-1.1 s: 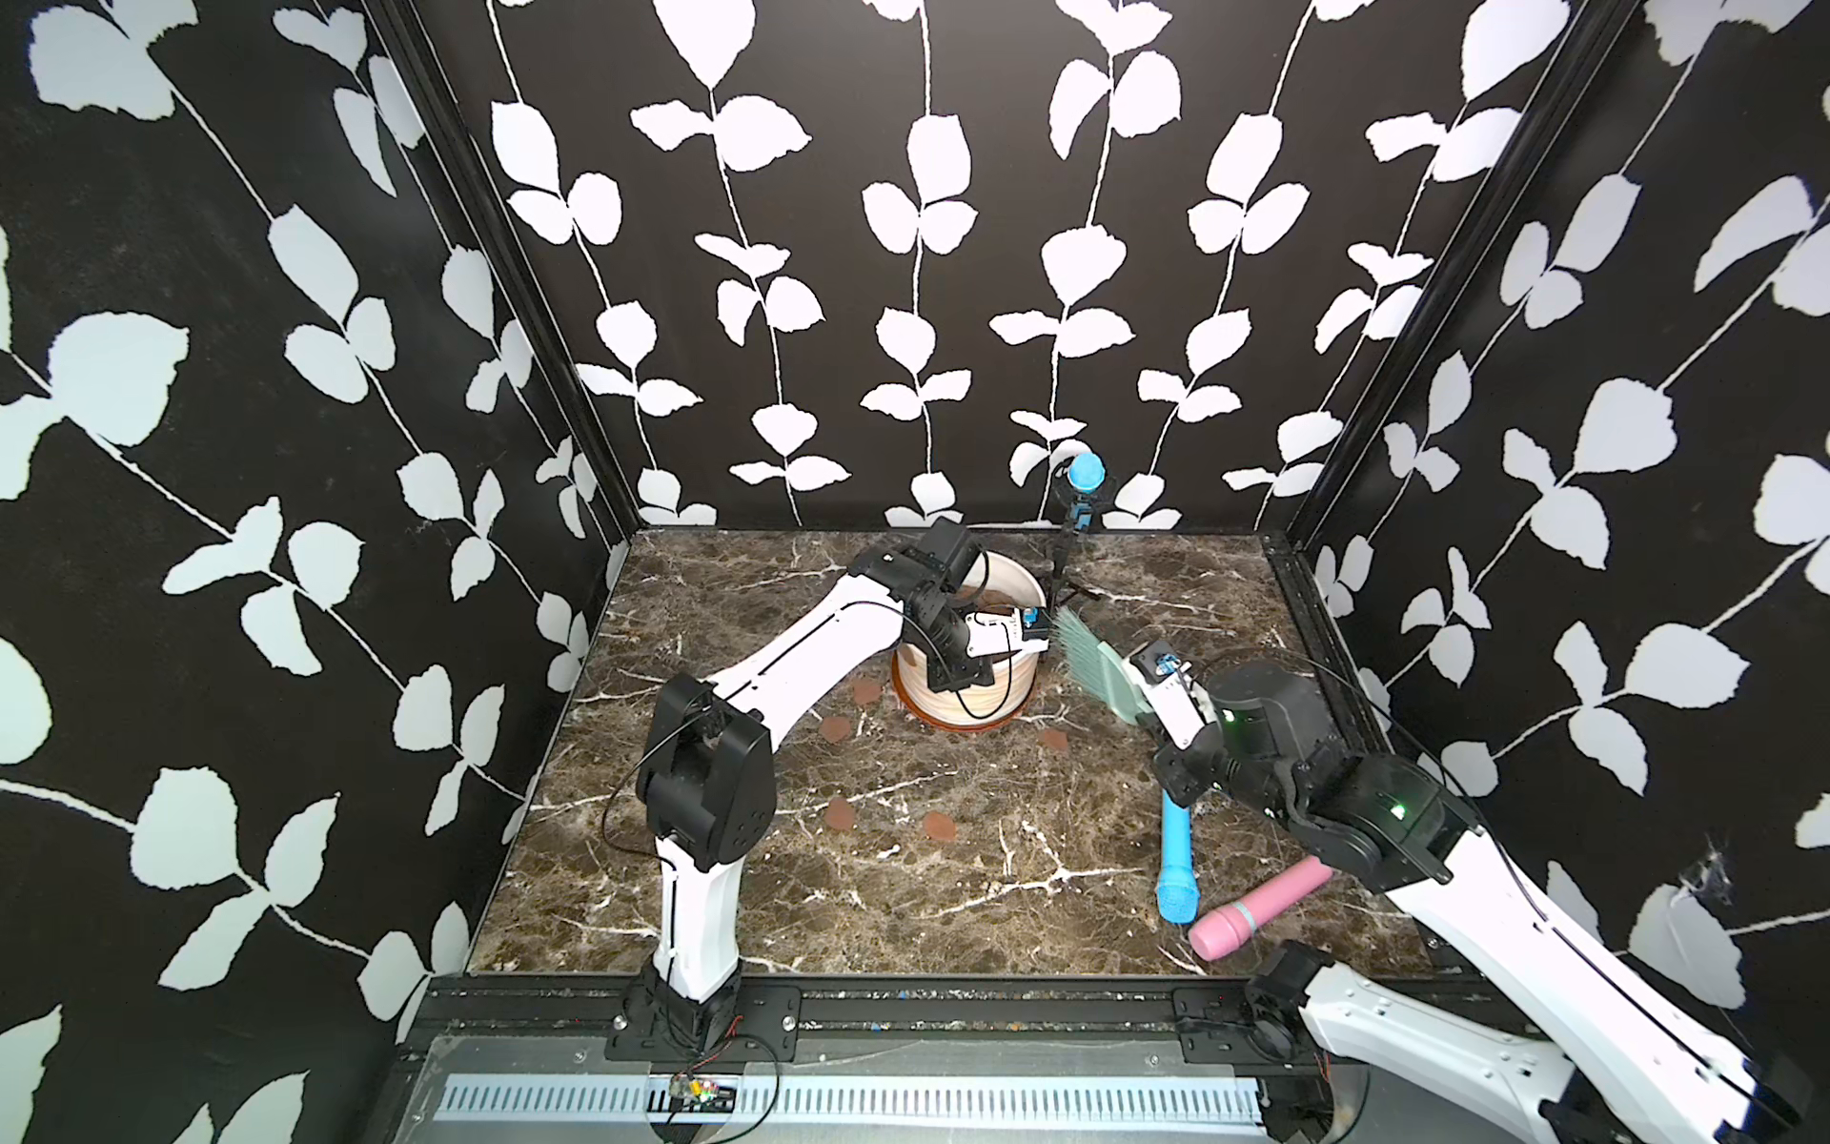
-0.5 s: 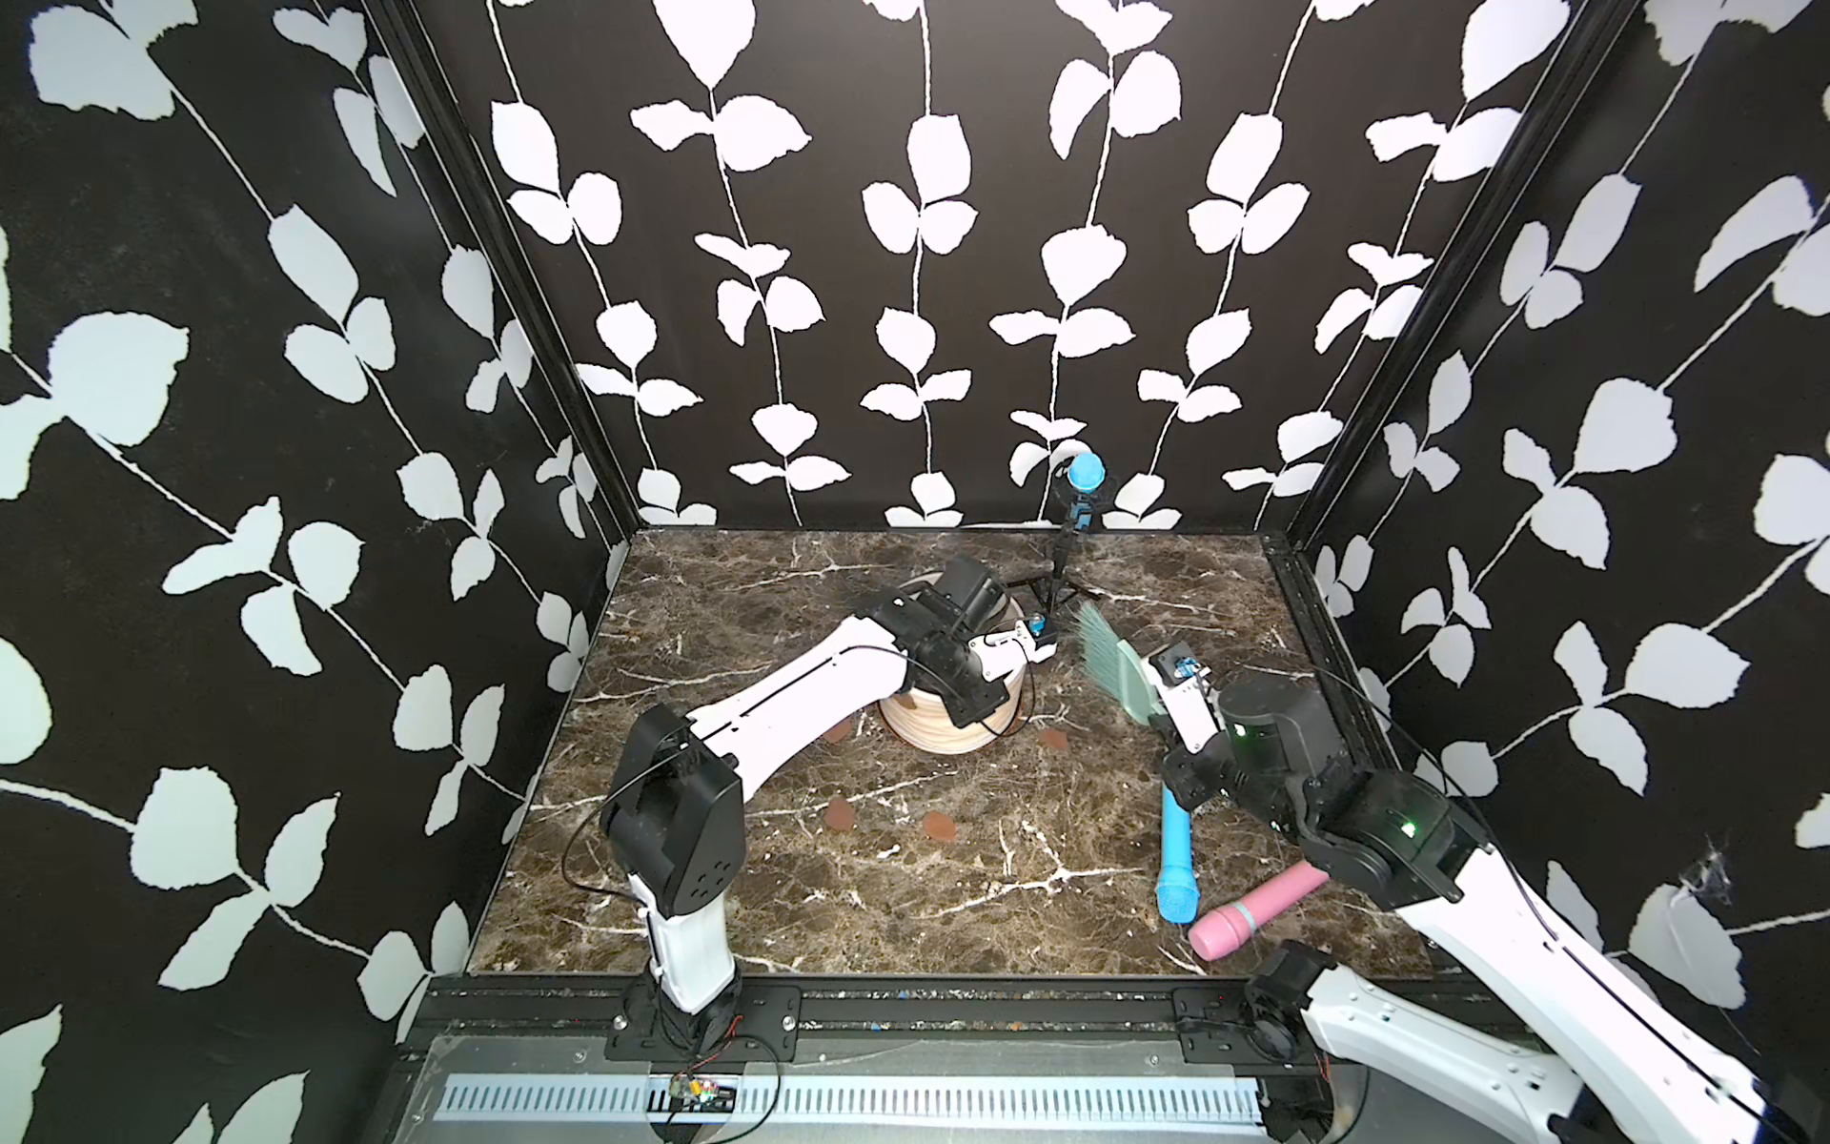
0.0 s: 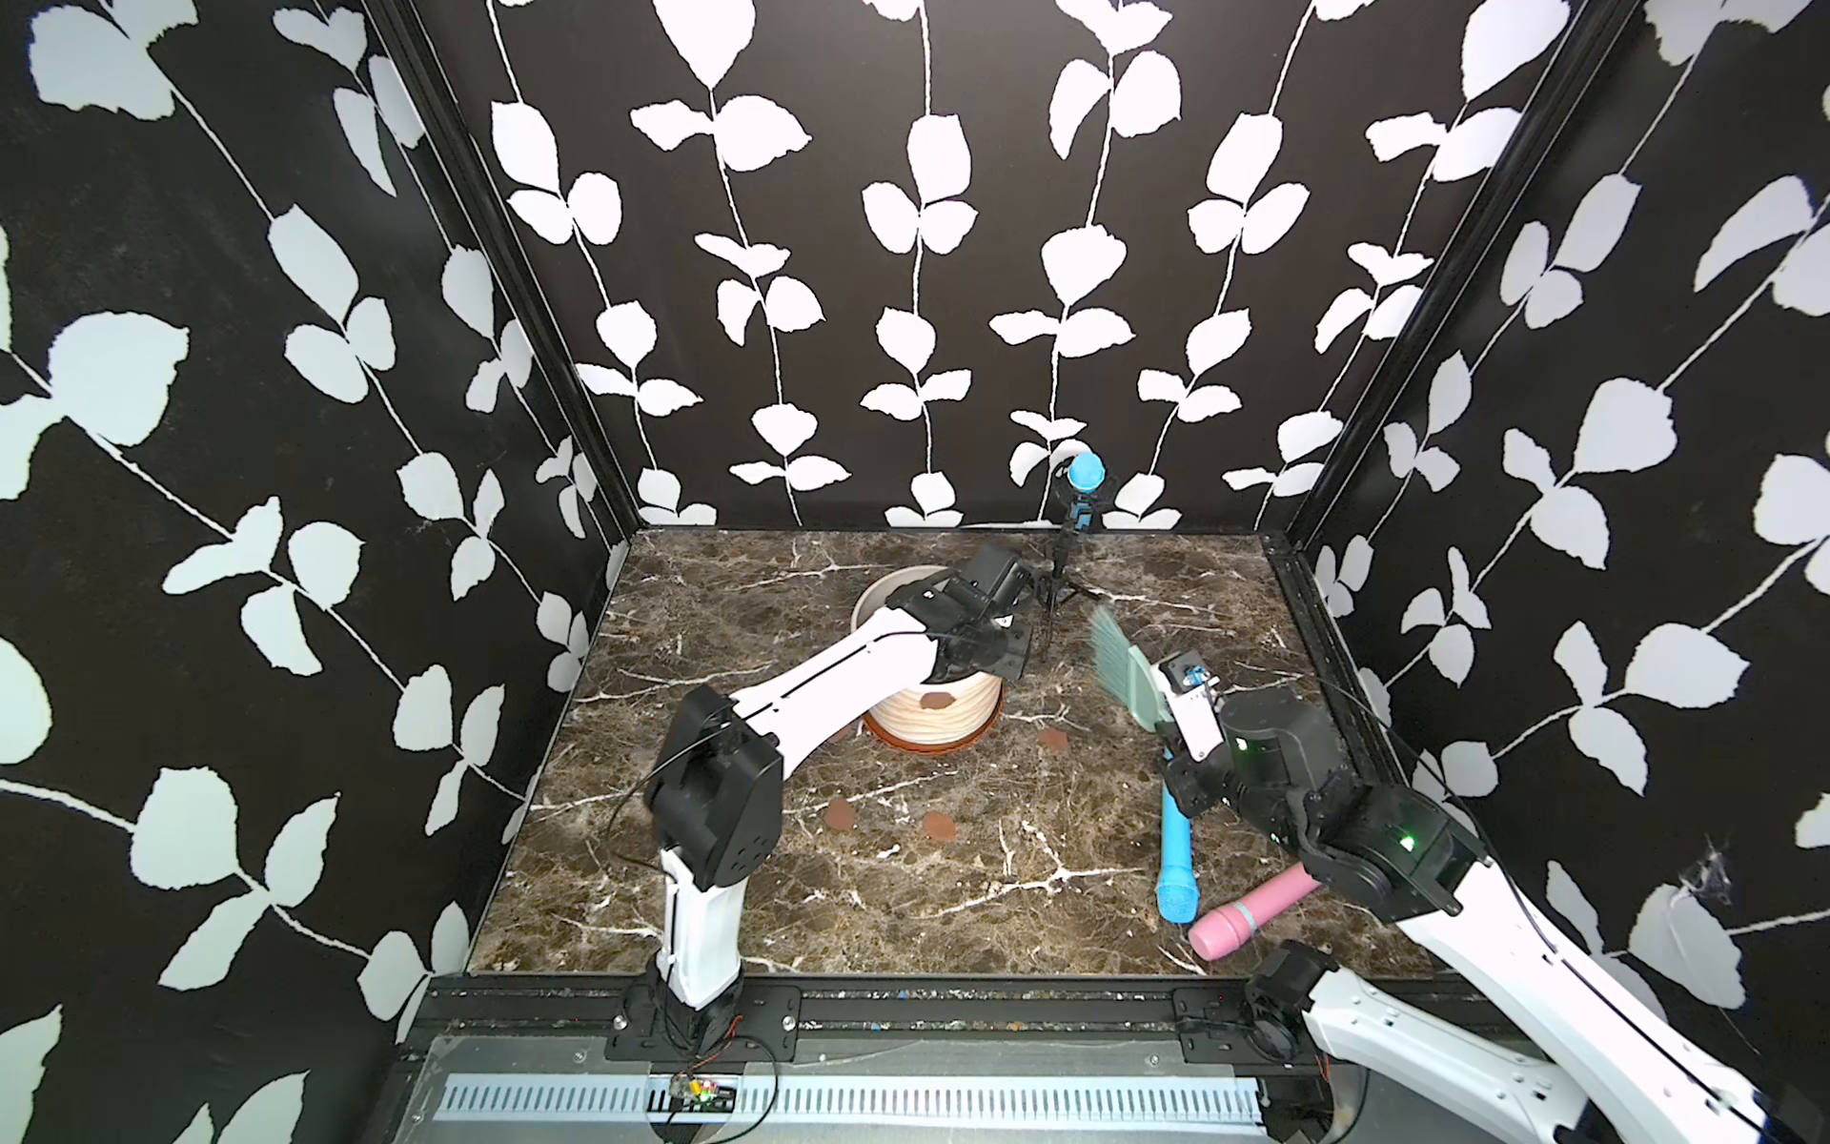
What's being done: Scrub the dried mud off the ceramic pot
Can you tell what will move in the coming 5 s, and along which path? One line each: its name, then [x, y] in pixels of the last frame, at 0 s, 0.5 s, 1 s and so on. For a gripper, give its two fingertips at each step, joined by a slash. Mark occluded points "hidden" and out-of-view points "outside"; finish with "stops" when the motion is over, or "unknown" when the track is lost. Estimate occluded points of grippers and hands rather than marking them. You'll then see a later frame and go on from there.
green scrub brush: [1129, 675] [1087, 704] [1010, 685] [969, 700] [1069, 674] [1122, 658] stops
robot's left gripper: [1007, 649]/[1012, 650] [1020, 619]/[1045, 619] [821, 597]/[896, 588] [718, 706]/[795, 688] [720, 704]/[797, 688] [711, 722]/[787, 710] [715, 718]/[791, 707] [724, 716]/[799, 716] [744, 681]/[817, 701] [718, 698]/[787, 707] [706, 685]/[773, 689]
robot's right gripper: [1158, 726]/[1163, 723] [1131, 749]/[1136, 744] [1058, 710]/[1061, 706] [1012, 721]/[1014, 716] [1097, 740]/[1101, 735] [1138, 692]/[1142, 693] [1136, 714]/[1138, 718] [1129, 668]/[1141, 692] [1215, 628]/[1268, 676] [1222, 716]/[1295, 738] [1177, 697]/[1244, 700]

